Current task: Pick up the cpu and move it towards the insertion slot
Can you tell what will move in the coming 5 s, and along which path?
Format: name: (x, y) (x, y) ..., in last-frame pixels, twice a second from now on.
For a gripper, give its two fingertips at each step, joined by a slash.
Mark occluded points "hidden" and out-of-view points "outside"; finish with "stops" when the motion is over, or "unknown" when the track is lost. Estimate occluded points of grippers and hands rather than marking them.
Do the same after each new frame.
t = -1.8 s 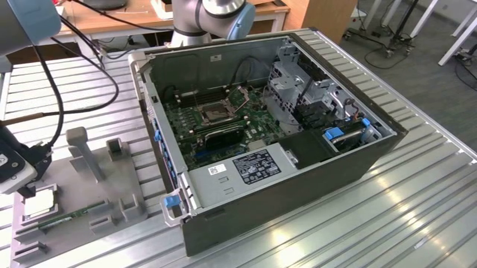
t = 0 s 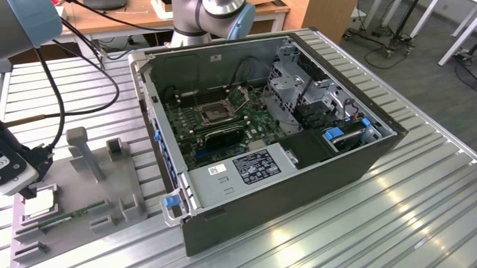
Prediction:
gripper: (72, 225)/(72, 225) (74, 224)/(70, 226) (80, 222)/(64, 228) (85, 220)/(59, 229) stops

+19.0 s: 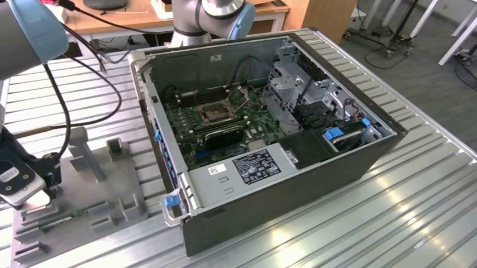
silver square CPU: (35, 198) (33, 196) (31, 194) (29, 192) (28, 191) (27, 190) (25, 188) (24, 187) (23, 186) (21, 184) (19, 182)
gripper: (88, 225)/(62, 234) (87, 223)/(60, 233) (86, 221)/(59, 231) (84, 219)/(57, 229) (83, 217)/(55, 227) (83, 217)/(55, 227) (82, 217)/(55, 227) (82, 217)/(54, 226) (81, 215)/(53, 225) (80, 214)/(52, 224) (79, 212)/(50, 222)

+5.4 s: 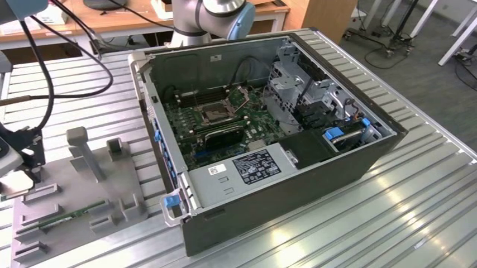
silver square CPU: (17, 181) (16, 180) (16, 180) (15, 179) (15, 178) (12, 177) (10, 175) (9, 174) stops

